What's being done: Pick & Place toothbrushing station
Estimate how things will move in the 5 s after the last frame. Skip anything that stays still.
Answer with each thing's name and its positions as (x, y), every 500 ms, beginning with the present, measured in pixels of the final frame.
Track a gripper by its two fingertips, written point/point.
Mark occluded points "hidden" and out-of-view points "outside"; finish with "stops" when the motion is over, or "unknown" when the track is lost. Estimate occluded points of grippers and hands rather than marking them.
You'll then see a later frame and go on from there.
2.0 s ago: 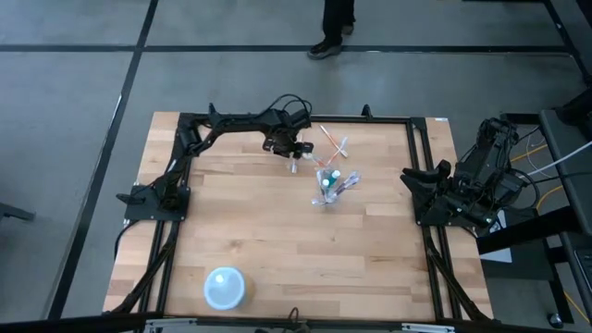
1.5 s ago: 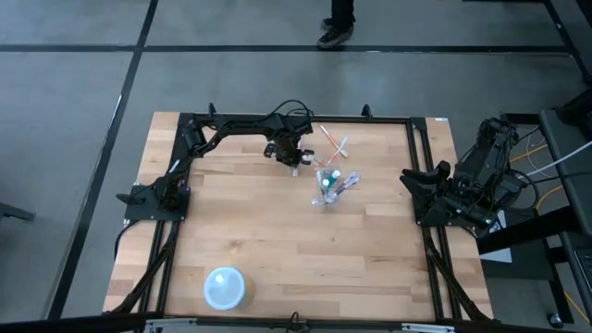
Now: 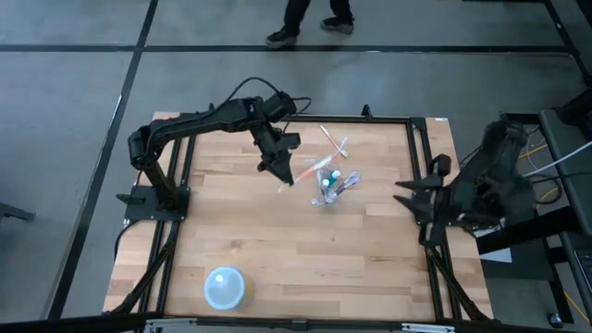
orange and white toothbrush: (305, 174) (303, 177) (300, 180) (299, 181) (299, 181) (301, 167) (303, 145) (331, 116) (347, 127) (335, 133) (327, 142)
pale orange and white toothbrush: (334, 155) (334, 155) (334, 155) (334, 155) (334, 155) hidden hidden (334, 155) (334, 155) (322, 162) (303, 173)
clear holder with toiletries: (330, 183) hidden hidden hidden hidden hidden (330, 183) (330, 183) (330, 183) (328, 188) (324, 196)
robot's left gripper: (291, 183)/(291, 183) (282, 193)/(282, 193) (285, 192)/(285, 192) (284, 192)/(285, 192) (285, 191)/(285, 191) (289, 178)/(290, 177) (268, 131)/(265, 128) (217, 108)/(213, 112) (247, 135)/(249, 140) (275, 166)/(275, 170) (276, 183)/(276, 187)
robot's right gripper: (394, 195)/(396, 183) (346, 195)/(346, 185) (310, 198)/(308, 190) (298, 190)/(296, 182) (295, 188)/(293, 180) (295, 172)/(295, 168) (296, 142)/(296, 139) (318, 110)/(319, 107) (341, 119)/(342, 117) (324, 130)/(325, 129) (318, 138)/(319, 137)

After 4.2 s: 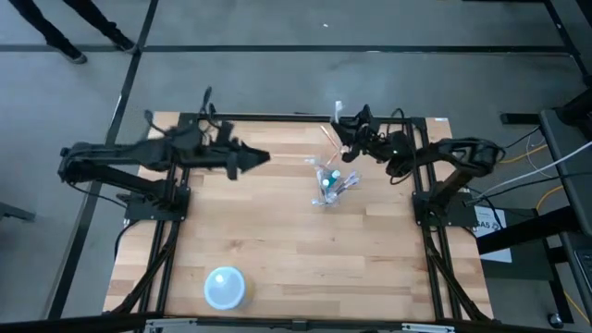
orange and white toothbrush: (339, 128) (332, 137) (327, 142) (323, 148) (315, 158) (315, 160) (315, 160) (315, 159) (312, 156) (308, 147) (307, 155)
pale orange and white toothbrush: (334, 155) (315, 166) (305, 172) stops
clear holder with toiletries: (330, 183) (326, 191) (323, 196) stops
robot's left gripper: (267, 153)/(268, 156) (274, 172)/(275, 176) (276, 185)/(276, 189) (278, 185)/(279, 189) (287, 156)/(290, 162) (312, 156)/(316, 164) (314, 151)/(316, 157) (319, 151)/(321, 157) (320, 150)/(320, 151) (308, 132)/(308, 132) (299, 138)/(299, 139)
robot's right gripper: (331, 122)/(332, 120) (321, 135)/(321, 134) (319, 137)/(319, 135) (319, 135)/(319, 134) (310, 163)/(310, 161) (307, 162)/(307, 160) (306, 162)/(306, 161) (305, 162)/(305, 161) (304, 162)/(304, 161) (306, 162)/(304, 155) (347, 140)/(342, 132)

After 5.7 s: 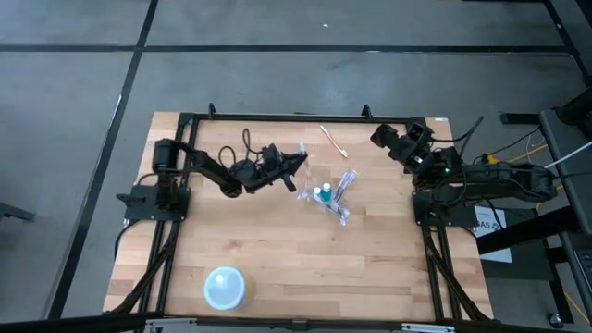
orange and white toothbrush: (334, 142) (334, 142) (334, 142) (334, 142) (334, 142) (334, 142) (334, 142) (334, 142) (331, 145) (327, 149) (324, 153)
robot's left gripper: (307, 153)/(307, 153) (309, 163)/(312, 168) (308, 163)/(313, 173) (306, 159)/(312, 170) (297, 143)/(302, 153) (266, 120)/(273, 131) (275, 104)/(282, 117) (277, 104)/(285, 116) (277, 104)/(285, 116) (277, 103)/(284, 115) (283, 130)/(287, 143)
robot's right gripper: (386, 133)/(377, 128) (399, 133)/(389, 126) (401, 133)/(391, 126) (401, 133)/(391, 125) (371, 133)/(366, 128) (358, 139)/(364, 136) (352, 153)/(357, 152) (344, 153)/(349, 151) (343, 154)/(348, 153) (342, 158)/(342, 158) (345, 167)/(345, 167)

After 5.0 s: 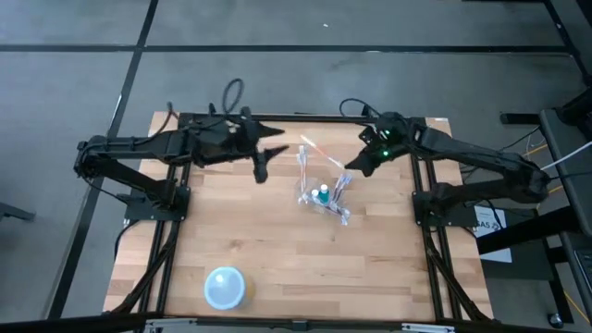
orange and white toothbrush: (324, 153) (314, 157) (304, 161) (302, 154) (318, 150) (320, 154) (305, 164) (308, 165) (310, 167) stops
robot's left gripper: (283, 130)/(287, 143) (307, 151)/(304, 165) (304, 157)/(300, 170) (302, 151)/(302, 154) (321, 138)/(321, 141) (341, 147)/(342, 150) (323, 159)/(323, 162) (331, 159)/(331, 162) (334, 163)/(334, 165) stops
robot's right gripper: (345, 167)/(345, 167) (332, 177)/(332, 177) (325, 173)/(325, 173) (320, 166)/(320, 166) (342, 130)/(342, 130) (366, 133)/(366, 132) (370, 141)/(370, 141) (336, 167)/(337, 165) (318, 164)/(320, 160) stops

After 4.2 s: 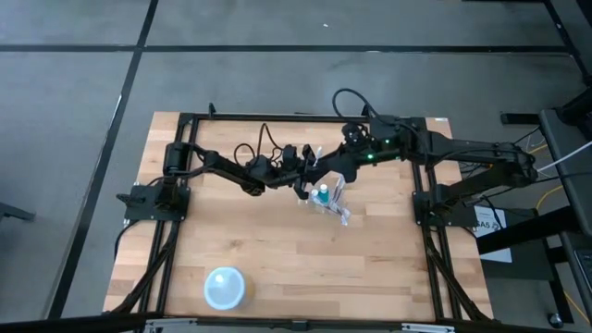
orange and white toothbrush: (311, 167) (313, 167) (315, 167) (315, 165) (314, 156) (312, 141) (315, 132) (316, 143) (314, 159) (314, 167) (313, 175)
robot's left gripper: (335, 163)/(334, 166) (334, 163)/(334, 165) (338, 169)/(338, 171) (341, 168)/(340, 171) (335, 162)/(332, 170) (327, 152)/(323, 160) (317, 143)/(317, 155) (279, 115)/(282, 130) (257, 127)/(262, 142) (250, 141)/(257, 157) (245, 146)/(253, 162)
robot's right gripper: (316, 165)/(318, 161) (320, 162)/(322, 159) (315, 165)/(317, 161) (320, 155)/(320, 155) (317, 144)/(317, 143) (314, 133)/(315, 132) (318, 117)/(318, 117) (315, 133)/(315, 132) (301, 159)/(301, 158) (306, 169)/(306, 168) (307, 172)/(310, 170)

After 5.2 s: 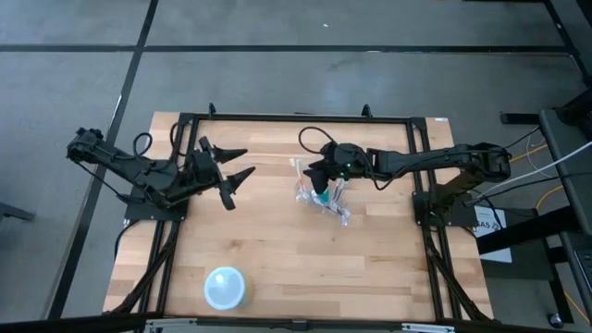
orange and white toothbrush: (299, 176) (299, 176) (299, 176) (299, 176) (301, 175) (305, 172) (308, 169) (311, 167) stops
orange and white toothbrush: (313, 179) (315, 179) (315, 179) (315, 179) (316, 178) (322, 176) stops
pale orange and white toothbrush: (302, 177) (302, 177) (302, 177) (302, 177) (303, 175) (307, 170) (310, 168) stops
robot's left gripper: (248, 150)/(255, 166) (243, 163)/(253, 173) (275, 198)/(280, 200) (289, 198)/(289, 198) (289, 197)/(289, 197) (295, 192)/(296, 192) (299, 184)/(299, 184) (301, 176)/(301, 176) stops
robot's right gripper: (304, 172)/(309, 166) (322, 158)/(327, 151) (363, 170)/(368, 166) (374, 186)/(379, 183) (364, 192)/(368, 190) (352, 196)/(357, 194) (340, 207)/(344, 206) (331, 207)/(334, 206) (324, 205)/(326, 203) (338, 209)/(341, 208) (341, 207)/(345, 206)

